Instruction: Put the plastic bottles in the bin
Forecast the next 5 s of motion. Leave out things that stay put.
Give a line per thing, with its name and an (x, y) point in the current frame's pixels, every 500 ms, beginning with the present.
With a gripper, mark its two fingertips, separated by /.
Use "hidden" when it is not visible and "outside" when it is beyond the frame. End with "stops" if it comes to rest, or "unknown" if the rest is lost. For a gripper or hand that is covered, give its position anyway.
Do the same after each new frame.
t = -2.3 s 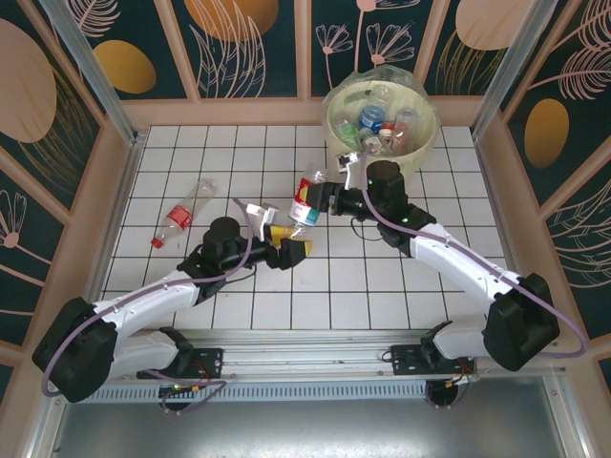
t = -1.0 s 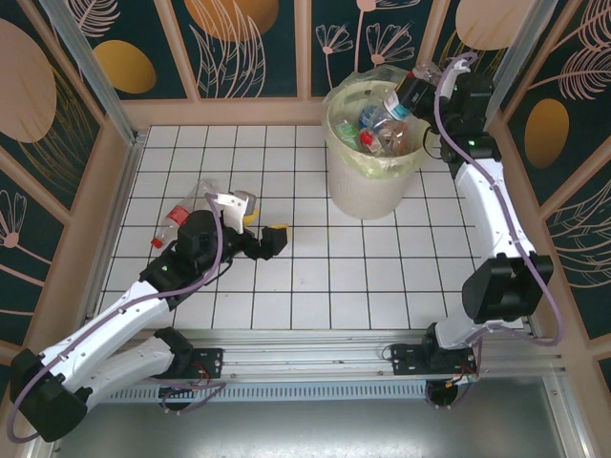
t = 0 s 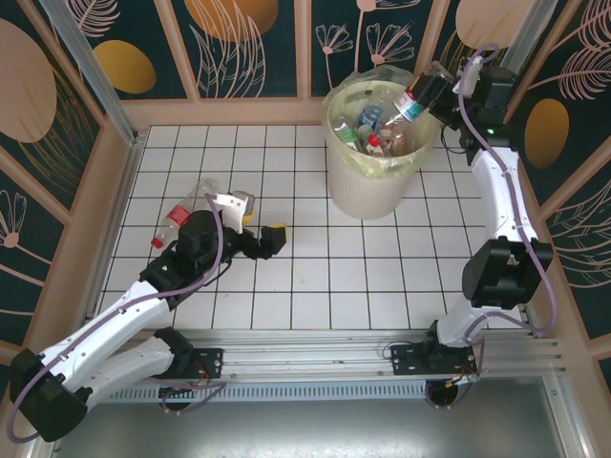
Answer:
clear bottle with teal, white and red label: (409, 104) (423, 105) (404, 116) (395, 121) (394, 123) (392, 127) stops
clear cola bottle with red label: (183, 212) (183, 212) (183, 212) (183, 212) (183, 212) (183, 212) (184, 212) (185, 213) (191, 213) (202, 214) (224, 204)
robot's left gripper: (256, 212)/(285, 225) (259, 215)/(288, 227) (259, 214)/(288, 226) (258, 213)/(287, 225) (237, 205)/(272, 211) (184, 206)/(221, 202) (160, 219)/(196, 215) (158, 205)/(192, 203) (172, 213)/(204, 211) (194, 222)/(221, 220) (208, 224)/(225, 222)
robot's right gripper: (415, 85)/(427, 94) (431, 84)/(441, 93) (408, 96)/(419, 106) (422, 91)/(441, 104) (387, 91)/(407, 94) (391, 103)/(408, 107) (387, 117)/(407, 119) (378, 159)/(395, 154) (377, 164)/(393, 158) (377, 164)/(393, 160) (376, 171)/(392, 168)

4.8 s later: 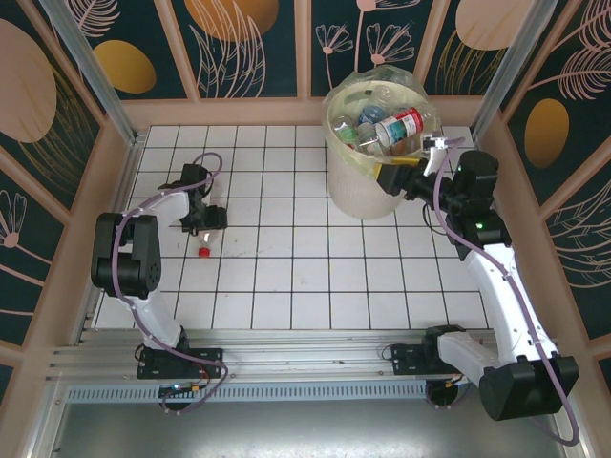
clear cola bottle with red label: (207, 214) (243, 193) (278, 193) (313, 199) (322, 202) (338, 177) (357, 143) (373, 113) (376, 106) (378, 98) (376, 105)
robot's left gripper: (198, 227)/(220, 225) (230, 205)/(247, 205) (279, 198)/(294, 204) (309, 207)/(323, 215) (318, 207)/(331, 216) (321, 209)/(334, 220) (303, 196)/(326, 216) (295, 208)/(318, 227) (298, 211)/(321, 228) stops
robot's right gripper: (376, 166)/(392, 162) (371, 179)/(386, 179) (343, 177)/(357, 176) (327, 177)/(341, 173) (318, 167)/(334, 162) (318, 158)/(329, 155) (340, 115)/(354, 113) (399, 62)/(412, 69) (412, 46)/(421, 58) (404, 46)/(413, 59) (412, 49)/(430, 67)

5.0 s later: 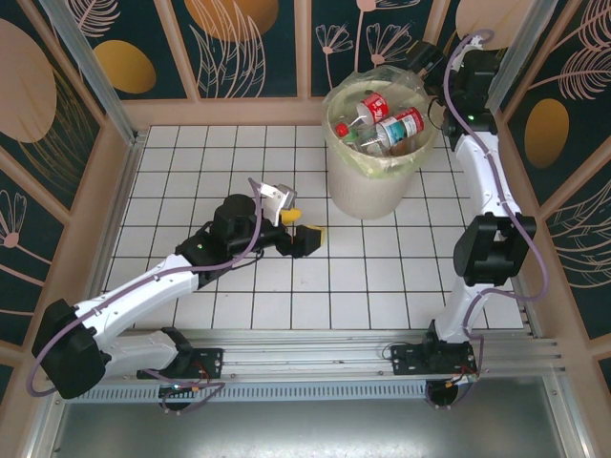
robot's left gripper: (301, 214)/(324, 230) (298, 212)/(321, 228) (295, 213)/(319, 229) (296, 214)/(320, 230) (278, 198)/(307, 214) (233, 169)/(272, 175) (204, 195)/(243, 198) (175, 225)/(214, 219) (157, 228)/(194, 218) (144, 231)/(180, 218) (145, 225)/(180, 214)
robot's right gripper: (414, 48)/(433, 65) (405, 46)/(429, 55) (388, 68)/(415, 71) (384, 76)/(414, 77) (389, 75)/(427, 75) (410, 116)/(452, 116) (414, 171)/(452, 175) (422, 208)/(456, 218) (428, 215)/(462, 226) (423, 212)/(457, 220) (415, 209)/(448, 215)

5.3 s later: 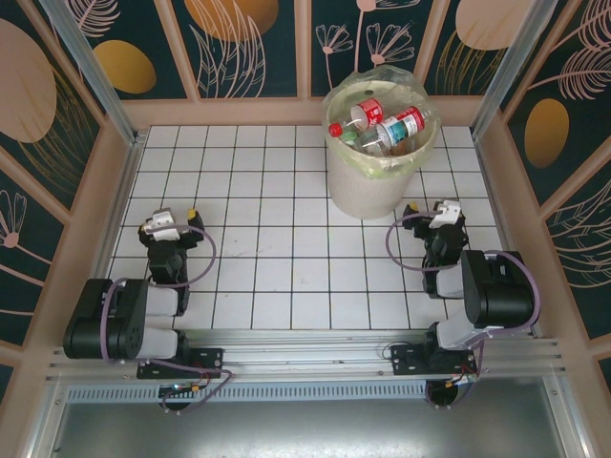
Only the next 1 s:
robot's left gripper: (154, 219)/(188, 211) (161, 210)/(195, 203) (164, 209)/(197, 204)

